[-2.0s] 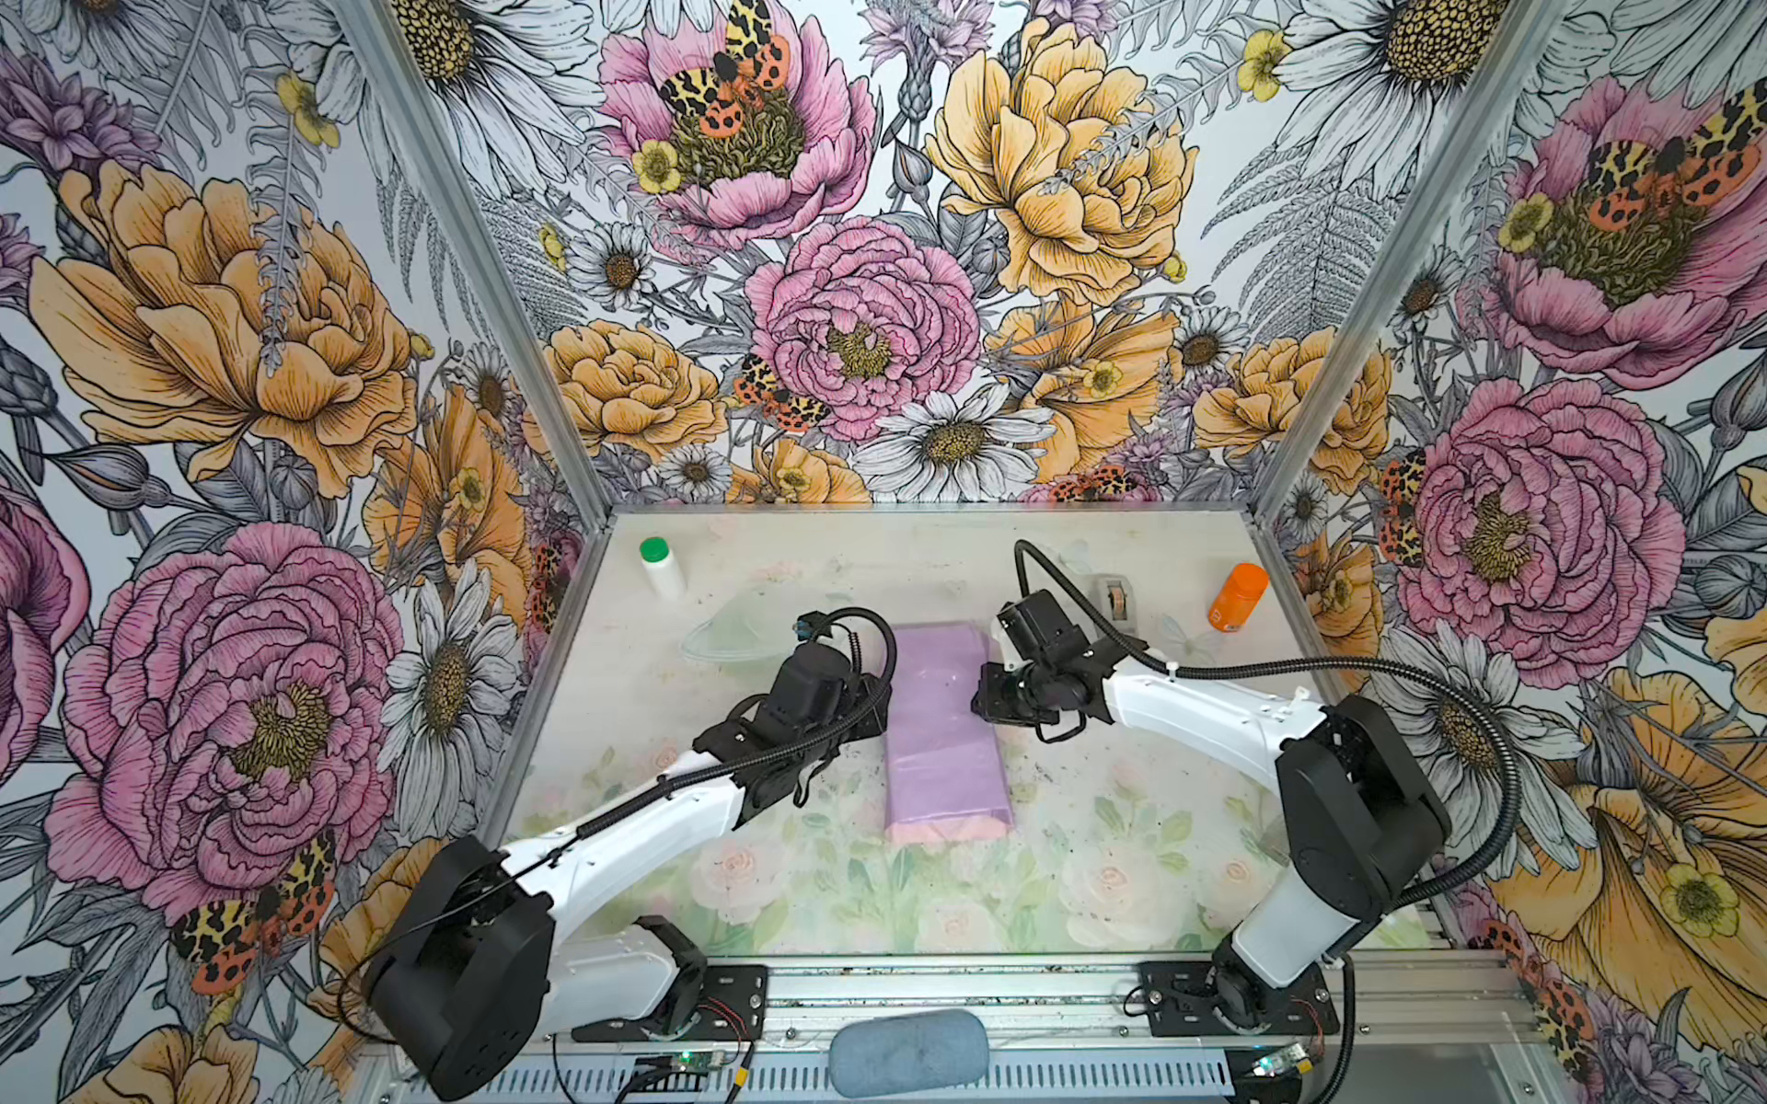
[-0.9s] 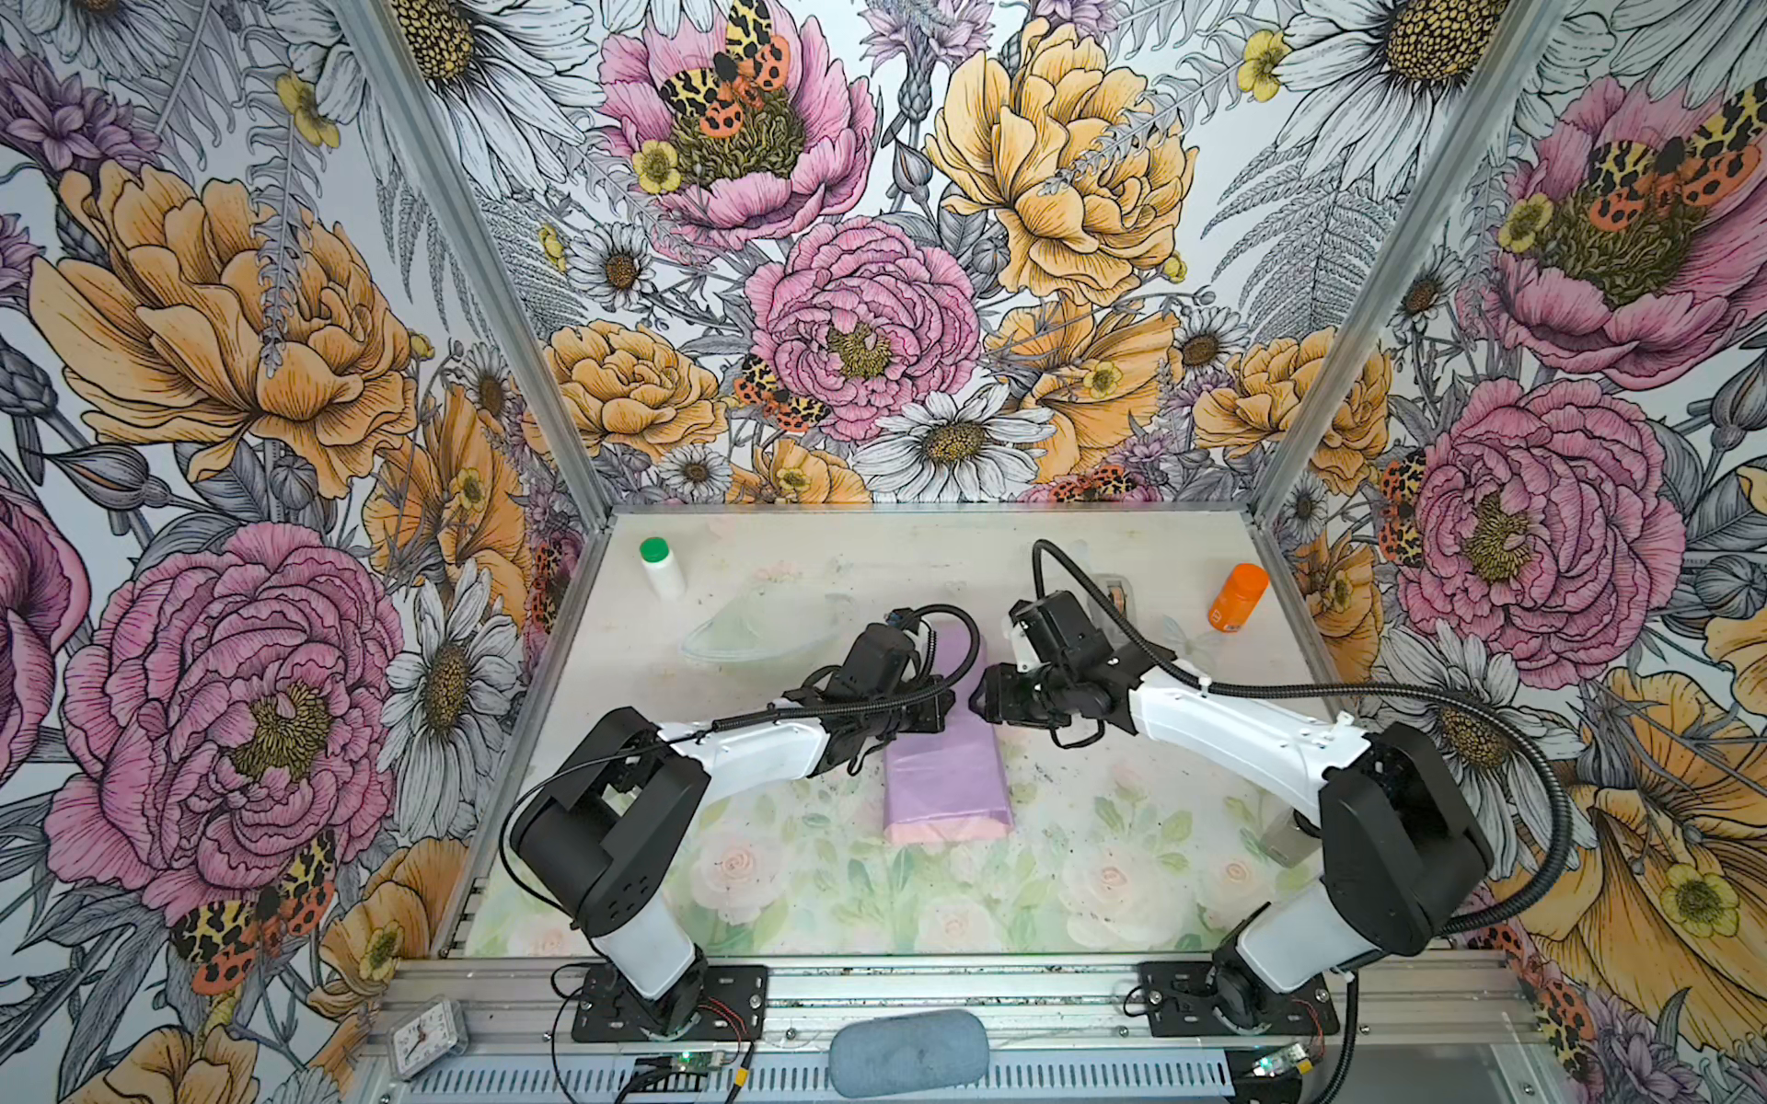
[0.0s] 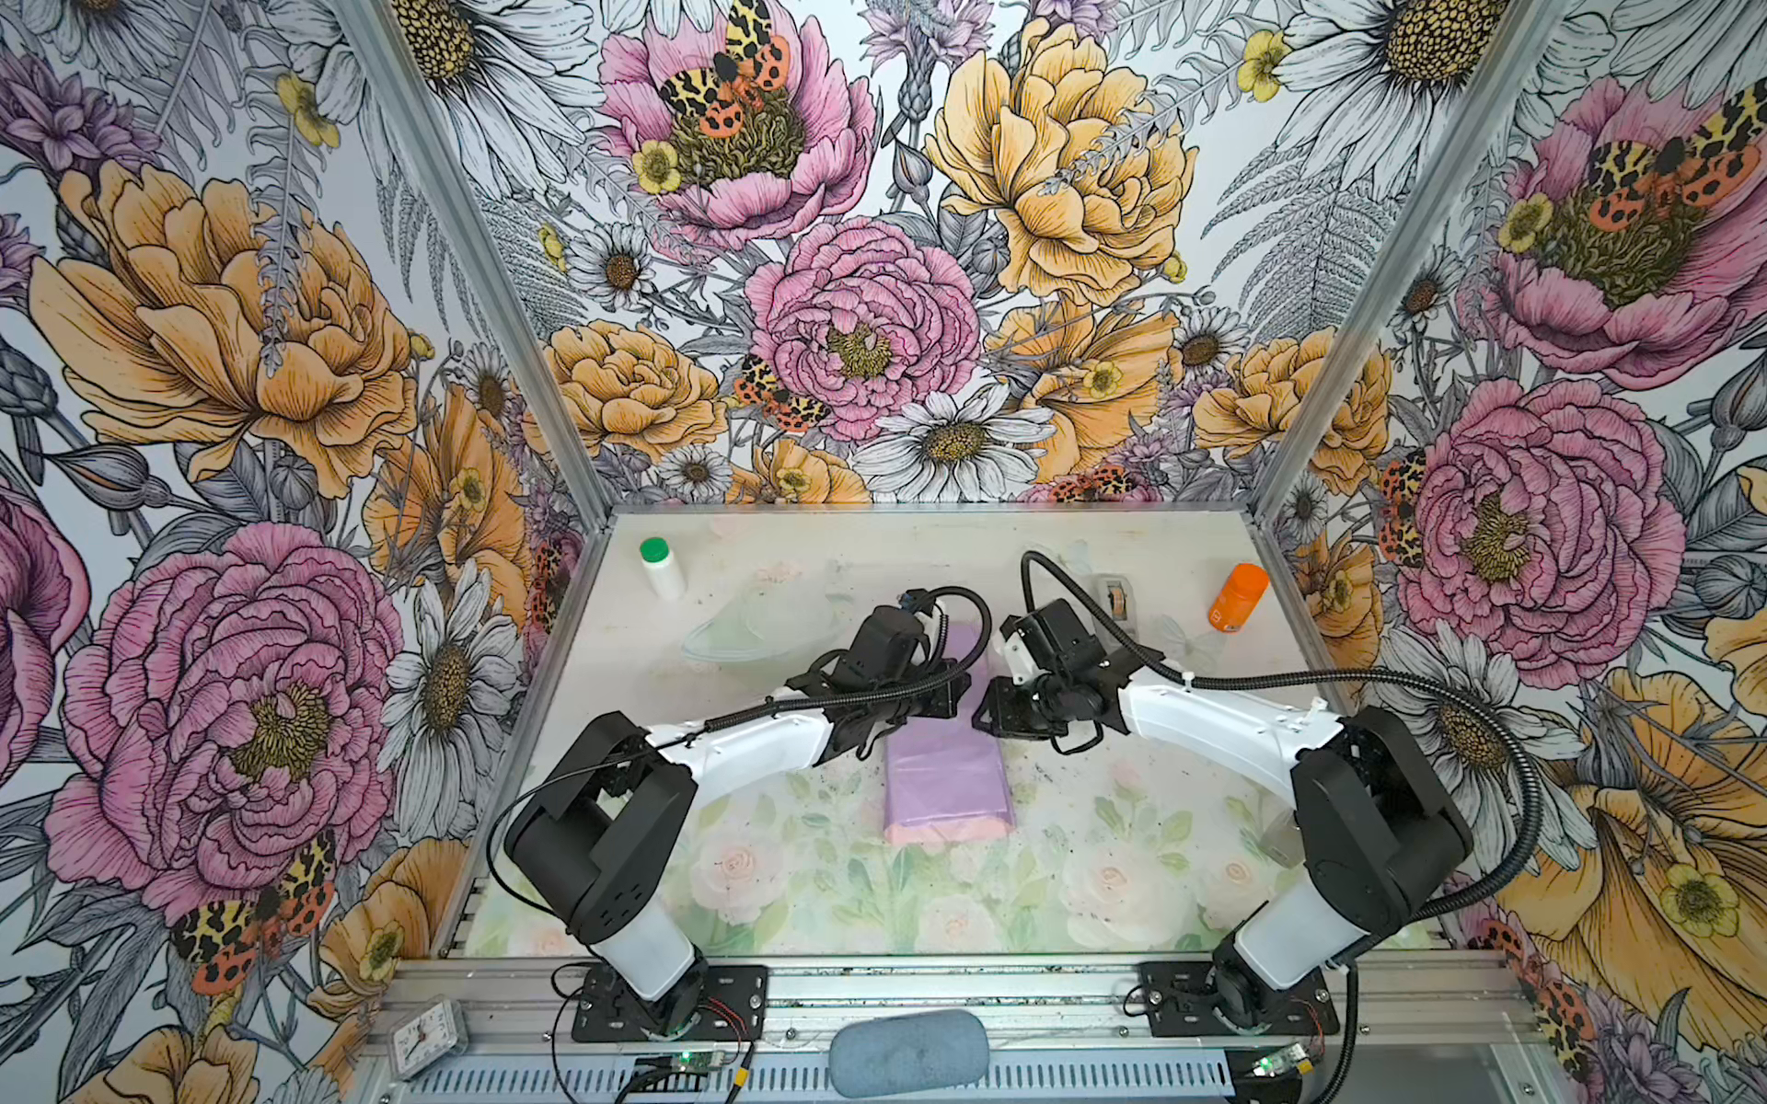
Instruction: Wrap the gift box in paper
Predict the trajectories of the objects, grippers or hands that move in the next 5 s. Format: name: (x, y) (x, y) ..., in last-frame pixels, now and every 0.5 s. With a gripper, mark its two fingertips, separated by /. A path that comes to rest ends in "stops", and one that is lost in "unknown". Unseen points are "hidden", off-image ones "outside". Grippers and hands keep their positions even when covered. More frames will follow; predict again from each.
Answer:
robot's left gripper: (964, 682)/(970, 682) (961, 702)/(966, 703) (961, 702)/(966, 702) (961, 702)/(966, 702) (953, 698)/(966, 699) (879, 680)/(917, 673) (884, 738)/(914, 727) (890, 739)/(914, 731) (887, 716)/(909, 710) (944, 684)/(957, 683) (955, 701)/(965, 701)

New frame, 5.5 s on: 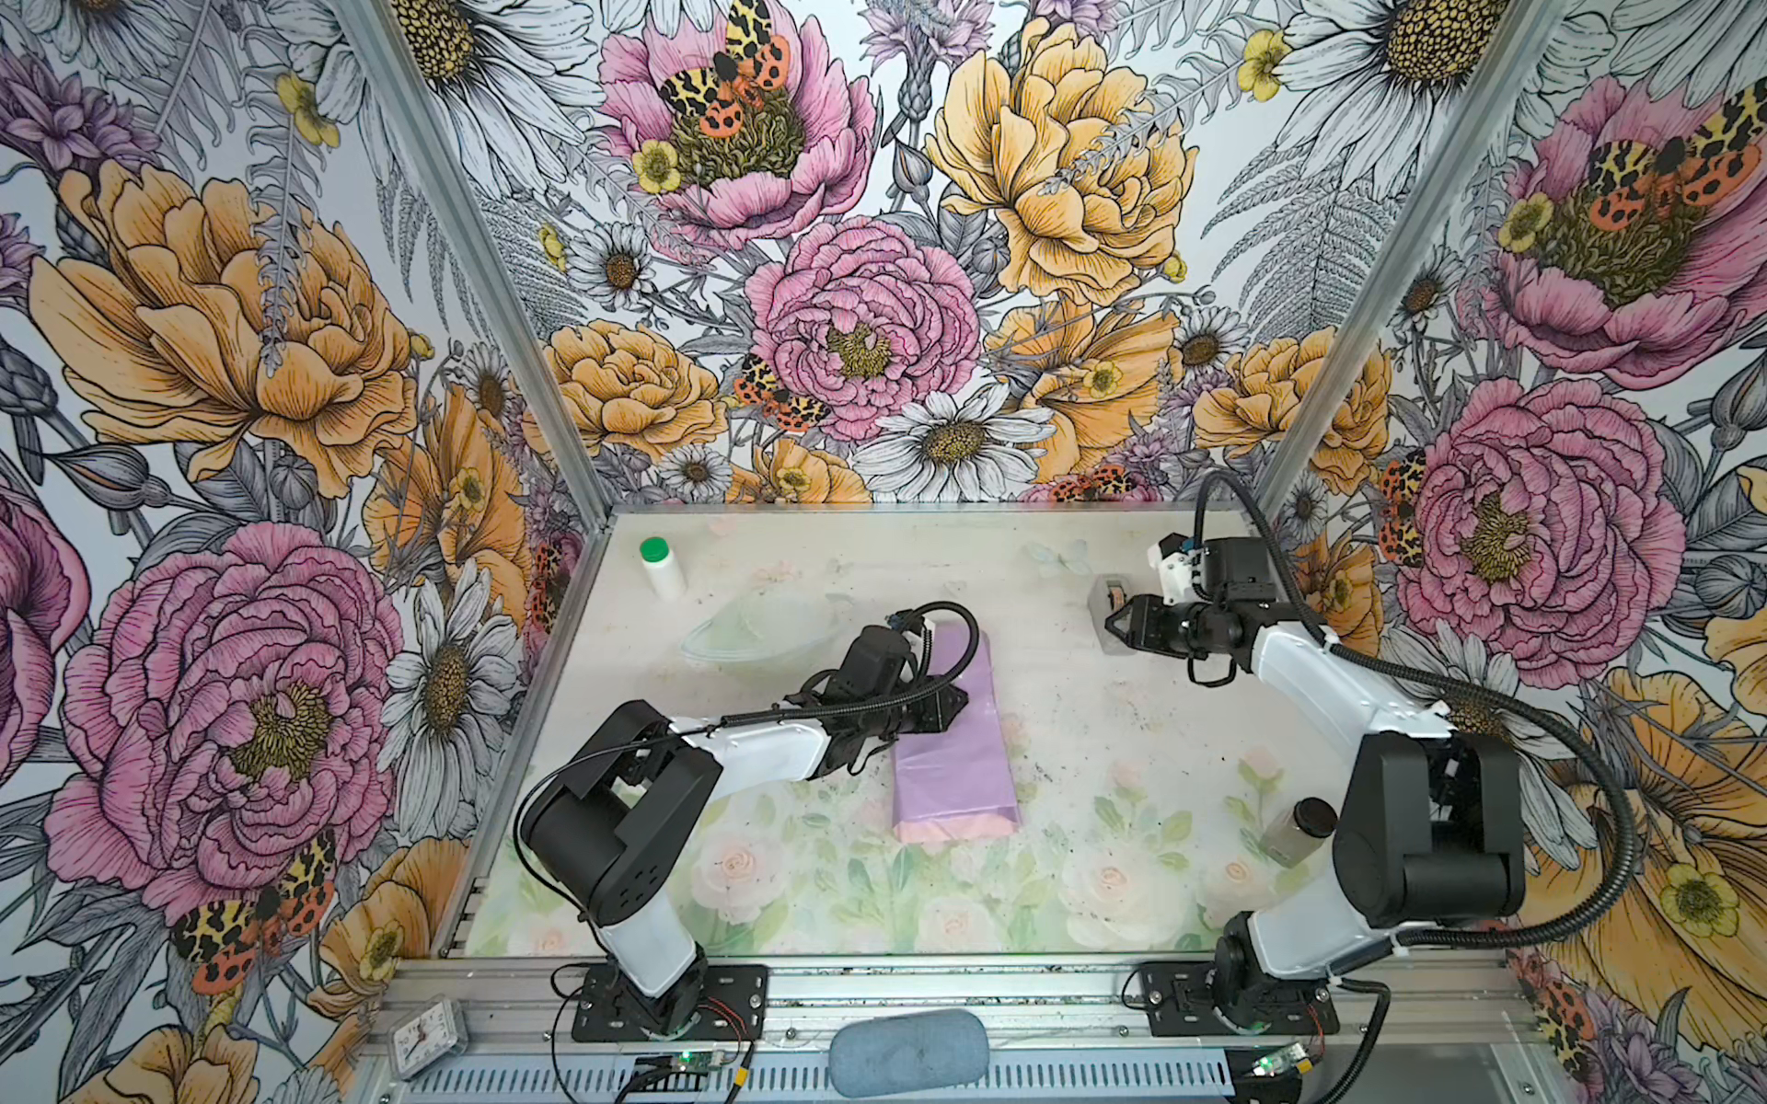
robot's right gripper: (1105, 624)/(1127, 629) (1118, 612)/(1132, 617) (1114, 616)/(1127, 621) (1116, 619)/(1124, 621) (1114, 618)/(1119, 620) (1114, 619)/(1117, 620) (1119, 620)/(1119, 620) (1120, 621)/(1120, 621) (1127, 633)/(1128, 634) (1132, 649)/(1133, 650) (1129, 658)/(1130, 659)

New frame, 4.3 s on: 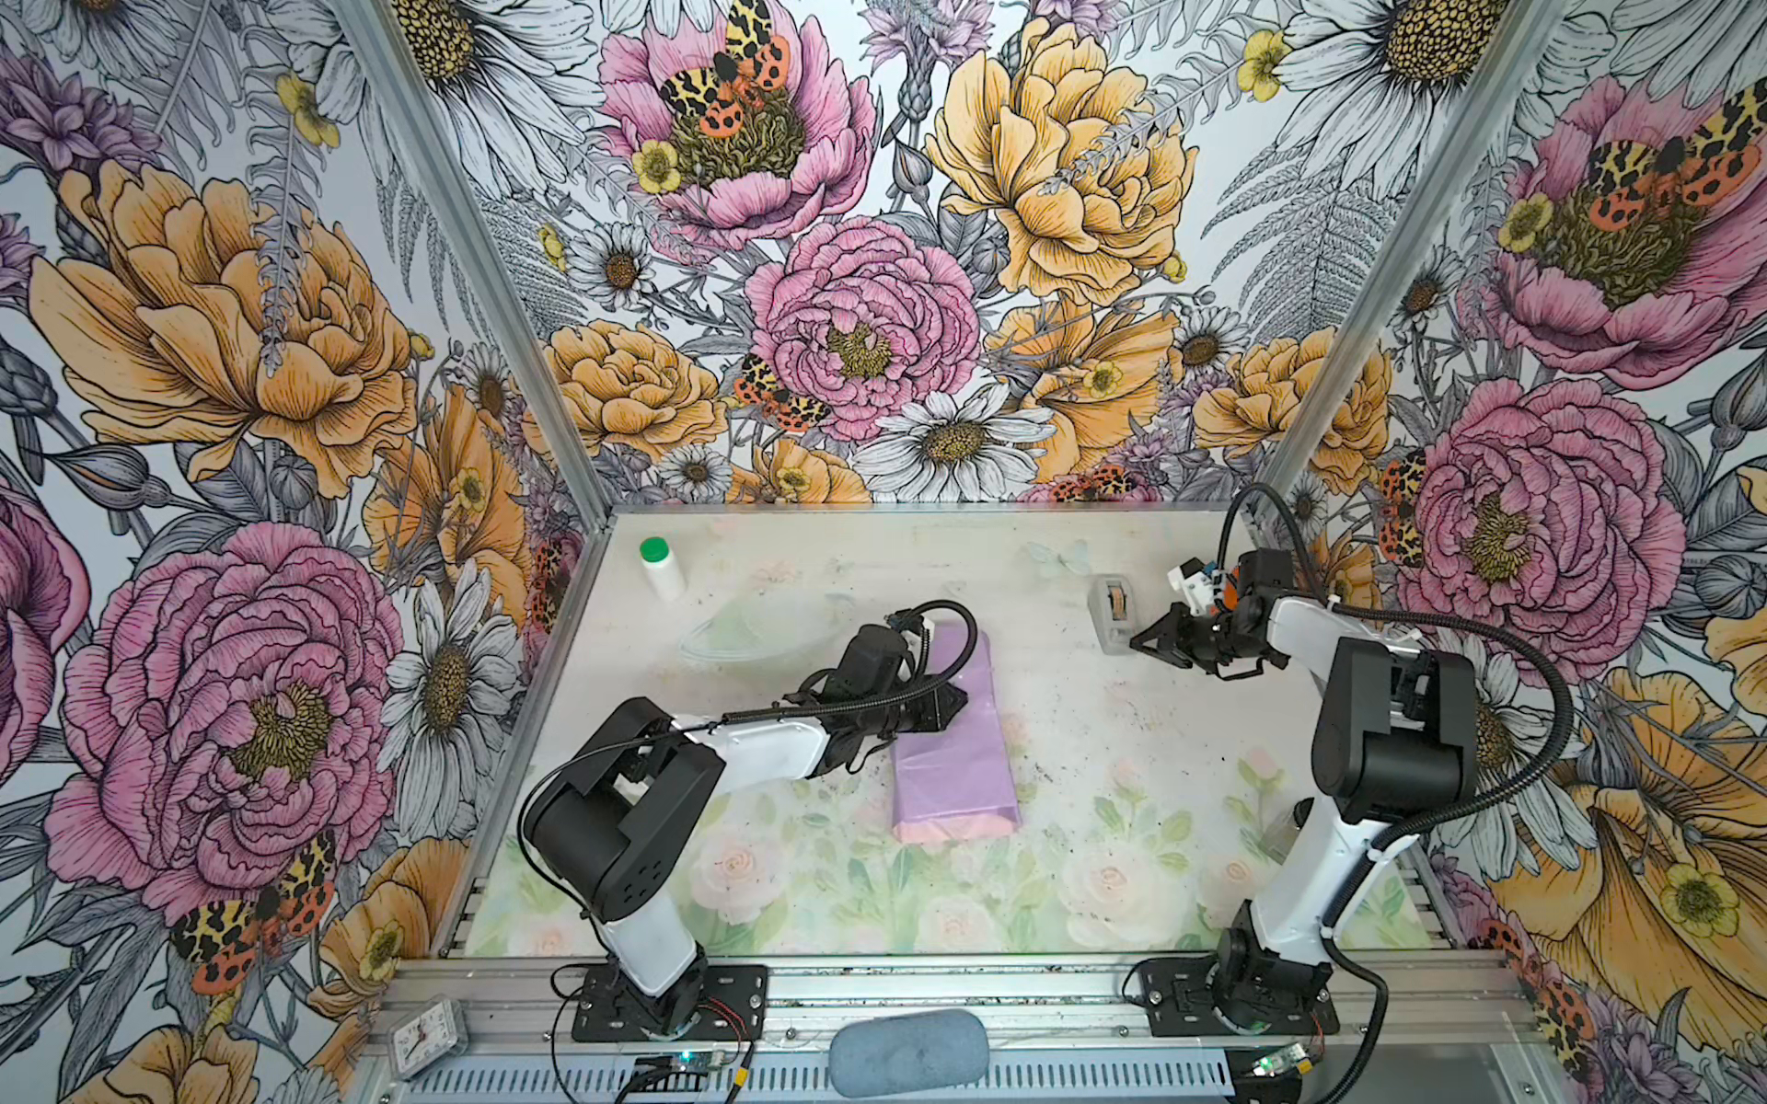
piece of clear tape: (1126, 640) (1124, 651) (1121, 657) (1126, 660) (1132, 668) (1044, 684) (1027, 695) (1010, 706) (996, 715) stops
robot's right gripper: (1133, 643)/(1133, 644) (1130, 656)/(1131, 657) (1126, 660)/(1127, 661) (1132, 659)/(1133, 659) (1135, 667)/(1135, 667) (1050, 681)/(1051, 681) (1020, 705)/(1020, 704) (1011, 708)/(1012, 708) (1005, 716)/(1005, 716) stops

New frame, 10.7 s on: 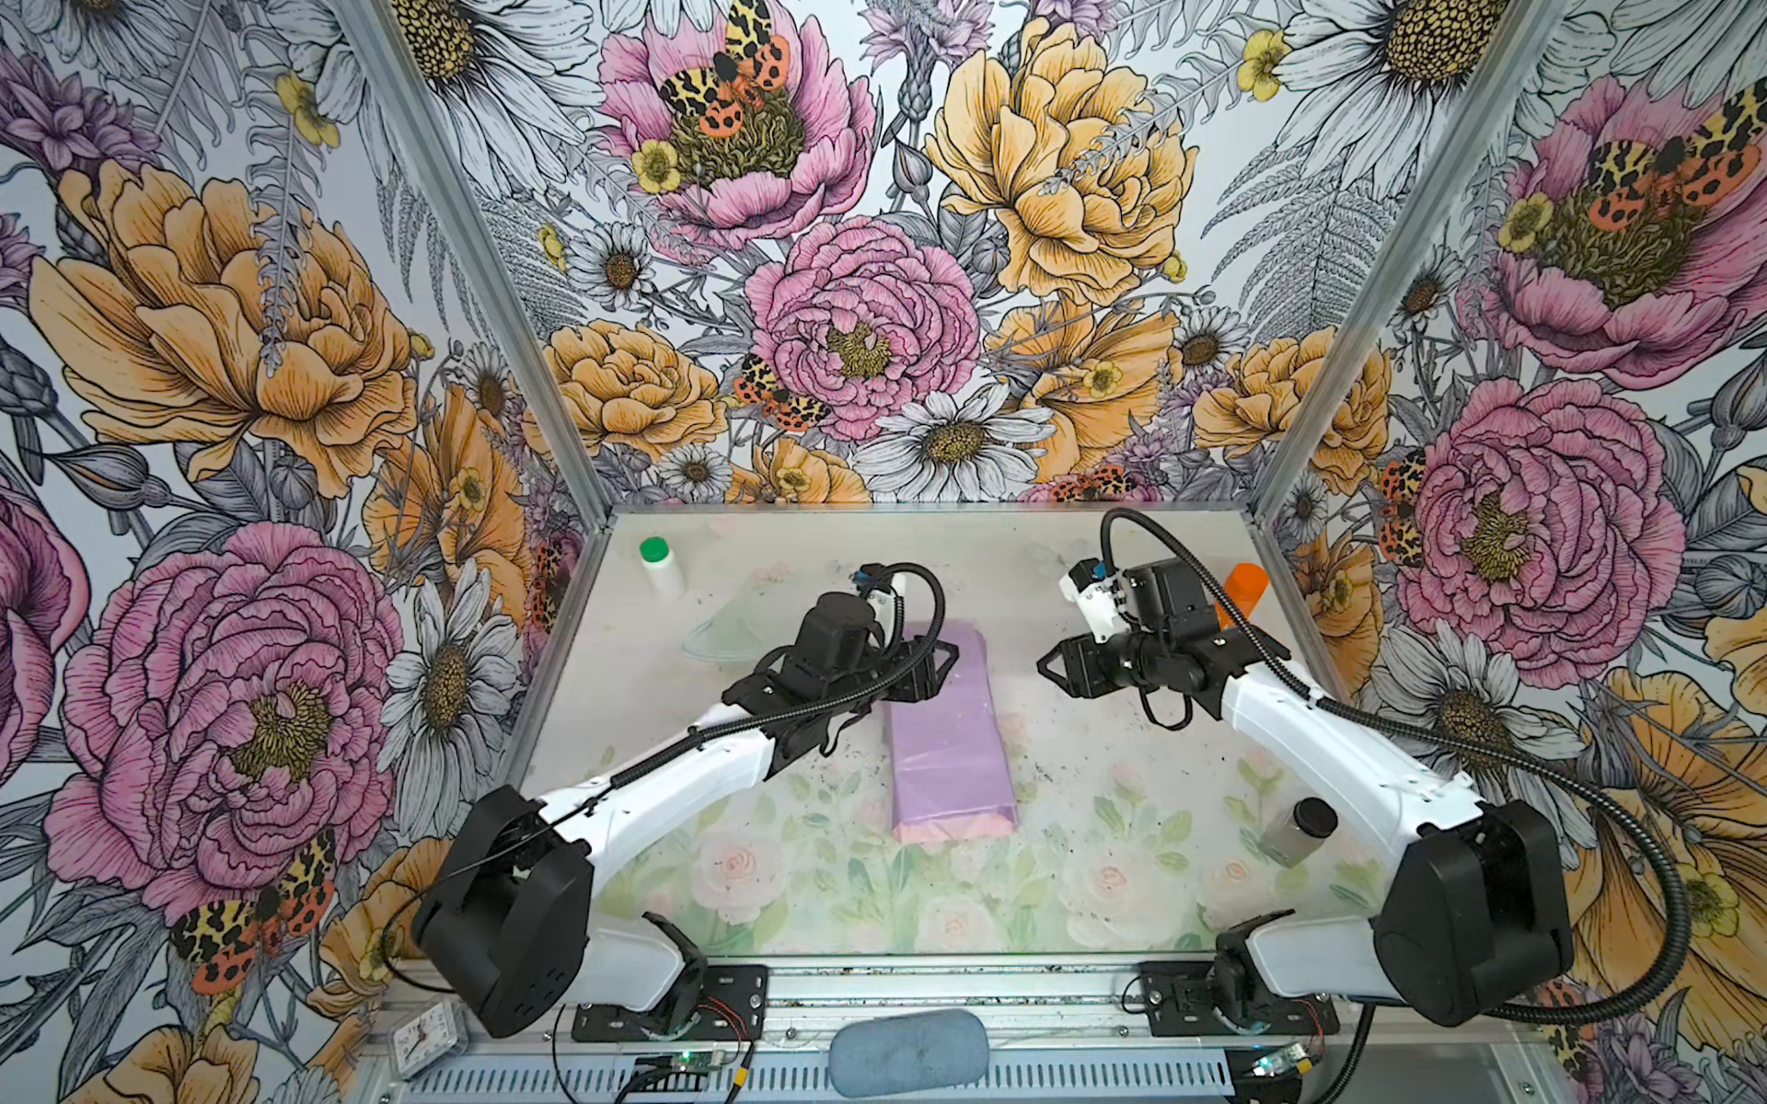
robot's left gripper: (919, 652)/(956, 653) (875, 725)/(905, 717) (910, 702)/(930, 696) (909, 681)/(936, 675) (907, 712)/(928, 706) (912, 708)/(935, 701) (907, 742)/(940, 740) (906, 751)/(937, 750) (899, 760)/(928, 761) stops
robot's right gripper: (1038, 667)/(1065, 659) (986, 712)/(1012, 710) (989, 702)/(1006, 701) (1027, 672)/(1055, 675) (1001, 707)/(1024, 709) (993, 683)/(1018, 685) (1015, 739)/(1048, 732) (1001, 755)/(1035, 745) stops

